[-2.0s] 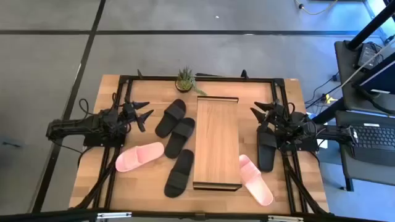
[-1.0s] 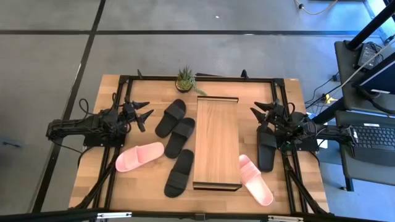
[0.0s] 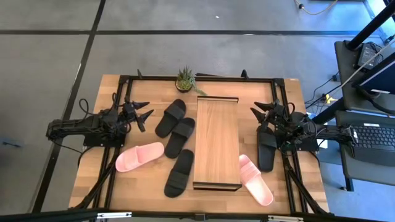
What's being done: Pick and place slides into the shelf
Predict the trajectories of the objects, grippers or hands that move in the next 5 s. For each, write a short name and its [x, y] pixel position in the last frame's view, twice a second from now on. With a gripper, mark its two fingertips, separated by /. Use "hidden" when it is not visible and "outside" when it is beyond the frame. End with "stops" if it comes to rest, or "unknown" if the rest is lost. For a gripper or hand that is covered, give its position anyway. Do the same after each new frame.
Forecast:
black slide sandal: [266, 149] [266, 149] [266, 149] [266, 149] [266, 149] [266, 149] [266, 149] [266, 149] [265, 149] [263, 146] [255, 127]
robot's right gripper: [252, 108]/[255, 103] [252, 107]/[255, 102] [252, 107]/[254, 103] [254, 105]/[257, 101] [257, 88]/[261, 81] [255, 123]/[257, 116] [260, 144]/[262, 137] [265, 147]/[266, 140] [265, 145]/[267, 140] [264, 143]/[264, 143] [267, 136]/[267, 136]

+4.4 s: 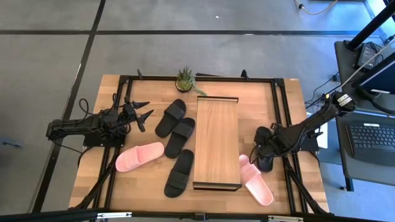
black slide sandal: [265, 149] [256, 131] [248, 112] [236, 96] [225, 96] [214, 109] [215, 109] stops
robot's right gripper: [264, 143]/[264, 143] [269, 139]/[269, 139] [256, 107]/[256, 107] [236, 86]/[236, 86] [220, 91]/[220, 91] [208, 106]/[208, 106] [207, 108]/[207, 108] [211, 106]/[211, 106] [212, 104]/[212, 104] stops

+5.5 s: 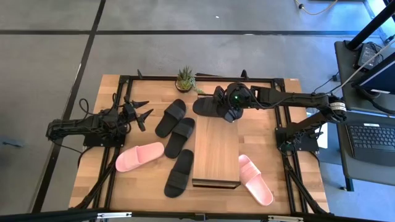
robot's left gripper: [150, 102]/[154, 109] [150, 102]/[154, 109] [150, 102]/[154, 109] [150, 102]/[154, 109] [150, 102]/[154, 109] [150, 103]/[154, 109] [154, 105]/[157, 112] [165, 109]/[166, 117] [165, 111]/[165, 119] [169, 110]/[169, 117] [171, 111]/[171, 118]
robot's right gripper: [216, 106]/[212, 102] [219, 105]/[215, 100] [227, 106]/[224, 100] [224, 112]/[225, 106] [228, 111]/[229, 105] [233, 107]/[234, 102] [236, 103]/[238, 98] stops

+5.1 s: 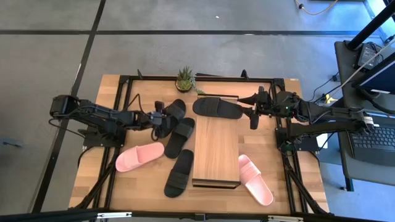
black slide sandal: [180, 138] [180, 138] [180, 138] [180, 136] [181, 134] [181, 133] [180, 132] [178, 130] [176, 129] [172, 119] [174, 103]
black slide sandal: [170, 118] [170, 118] [170, 118] [170, 118] [170, 118] [170, 118] [169, 117] [165, 117] [162, 116] stops
robot's left gripper: [172, 113]/[172, 121] [175, 123]/[174, 130] [177, 129]/[175, 136] [180, 129]/[179, 137] [180, 125]/[179, 132] [180, 123]/[179, 130] [182, 124]/[182, 126] [182, 126]/[182, 126] [176, 122]/[176, 122] [170, 110]/[170, 110] [164, 92]/[164, 92]

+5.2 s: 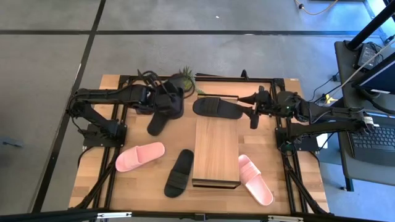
black slide sandal: [175, 97] [185, 86] [189, 83] [189, 83] [189, 82] [189, 81] [189, 80] [190, 78] [194, 73] [197, 71] [196, 70]
robot's left gripper: [169, 87]/[169, 87] [181, 76]/[181, 76] [184, 74]/[184, 74] [185, 74]/[185, 74] [185, 73]/[185, 73] [184, 72]/[184, 72] [184, 72]/[184, 72] [184, 69]/[184, 69] [190, 65]/[190, 65] [194, 64]/[194, 64] [193, 63]/[193, 63]
robot's right gripper: [236, 105]/[238, 100] [237, 99]/[238, 93] [226, 101]/[227, 99] [222, 95]/[223, 94] [216, 93]/[217, 92] [210, 92]/[211, 89] [210, 93]/[212, 88] [205, 93]/[206, 90] [204, 91]/[204, 88] [198, 92]/[200, 89] [198, 92]/[201, 89]

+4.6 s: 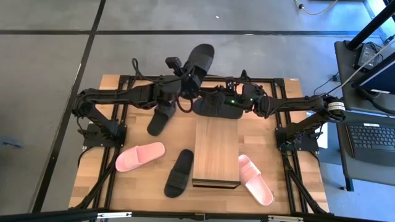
black slide sandal: [197, 71] [196, 70] [198, 70] [199, 71] [199, 72] [198, 74] [197, 76] [203, 102] [215, 111] [226, 121] [224, 133]
robot's left gripper: [194, 64]/[194, 64] [193, 64]/[193, 64] [196, 66]/[196, 66] [196, 66]/[196, 66] [196, 66]/[197, 68] [194, 67]/[198, 75] [190, 85]/[193, 93] [182, 108]/[182, 118] [182, 104]/[183, 114] stops
robot's right gripper: [198, 92]/[200, 89] [198, 91]/[201, 88] [199, 88]/[202, 86] [200, 87]/[201, 86] [199, 89]/[200, 89] [199, 91]/[199, 90] [201, 89]/[201, 88] [216, 114]/[215, 114] [232, 122]/[231, 122] [243, 124]/[242, 123] [239, 136]/[238, 135]

